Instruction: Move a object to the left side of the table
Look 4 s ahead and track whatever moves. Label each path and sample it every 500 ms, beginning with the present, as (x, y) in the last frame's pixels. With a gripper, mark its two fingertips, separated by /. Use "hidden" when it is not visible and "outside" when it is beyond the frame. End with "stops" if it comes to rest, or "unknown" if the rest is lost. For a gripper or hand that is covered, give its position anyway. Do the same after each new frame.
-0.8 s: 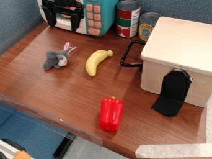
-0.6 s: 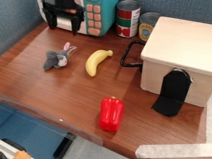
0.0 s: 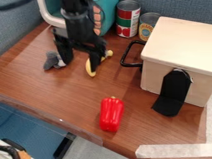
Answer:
red toy bell pepper: (111, 114) (111, 114) (111, 114) (98, 84) (73, 42) (46, 23) (38, 39) (36, 43) (37, 45)
black robot gripper: (67, 64)/(93, 71) (89, 95)/(119, 105) (92, 113)/(118, 124) (83, 90)/(106, 98) (61, 50)/(83, 53) (36, 31)/(55, 33) (28, 45)/(46, 47) (24, 49)/(43, 51) (22, 45)/(42, 48)

